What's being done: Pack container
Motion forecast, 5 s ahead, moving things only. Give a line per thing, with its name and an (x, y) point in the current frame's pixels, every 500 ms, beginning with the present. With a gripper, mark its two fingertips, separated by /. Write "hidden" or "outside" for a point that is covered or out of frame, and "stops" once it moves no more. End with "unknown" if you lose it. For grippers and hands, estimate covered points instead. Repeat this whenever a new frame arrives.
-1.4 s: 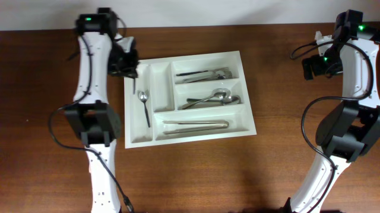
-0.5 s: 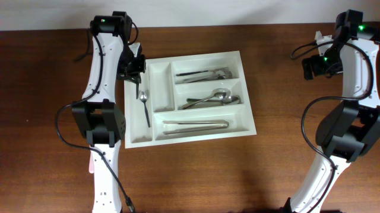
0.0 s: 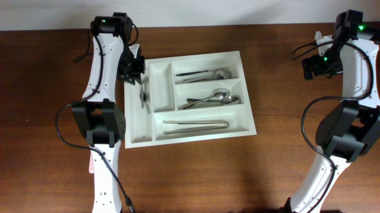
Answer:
robot's left gripper: (136, 83)/(141, 83) (122, 73)/(135, 71) (82, 65)/(105, 60) (60, 107)/(95, 100) (78, 140)/(107, 133) (84, 156)/(112, 148) (79, 152)/(107, 146) (81, 154)/(109, 148) (85, 151)/(112, 144) (87, 151)/(111, 146) (96, 151)/(103, 149)

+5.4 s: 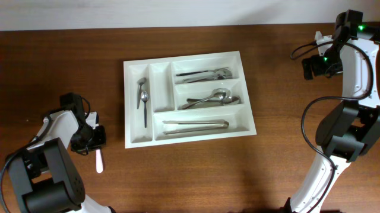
pale pink plastic knife: (97, 147) (111, 116) (124, 84) (152, 69) (163, 74) (162, 83) (161, 86) (163, 91) stops
robot's left gripper: (98, 150)/(100, 150) (98, 132)/(100, 131) (116, 87)/(118, 87) (154, 68)/(156, 68) (162, 77)/(164, 77) (160, 81)/(161, 81) (159, 82)/(162, 82) (156, 80)/(166, 79) (132, 54)/(160, 53) (93, 63)/(129, 64) (76, 100)/(119, 98)

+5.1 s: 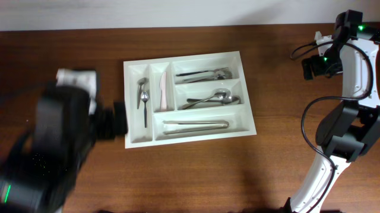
robot's left gripper: (77, 112)/(120, 110) (84, 141)/(123, 136) (88, 147)/(126, 144) (119, 128)/(150, 136) (99, 135)/(133, 139) (103, 134)/(135, 139) (100, 137)/(132, 139) stops

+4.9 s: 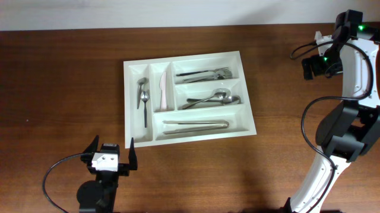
robot's right gripper: (306, 77)/(333, 72) (306, 75)/(334, 70) (328, 26)/(367, 17) (294, 83)/(343, 68) (272, 121)/(315, 110) (269, 127)/(311, 117) (263, 128)/(300, 118) (256, 133)/(288, 122) (254, 137)/(285, 125) stops

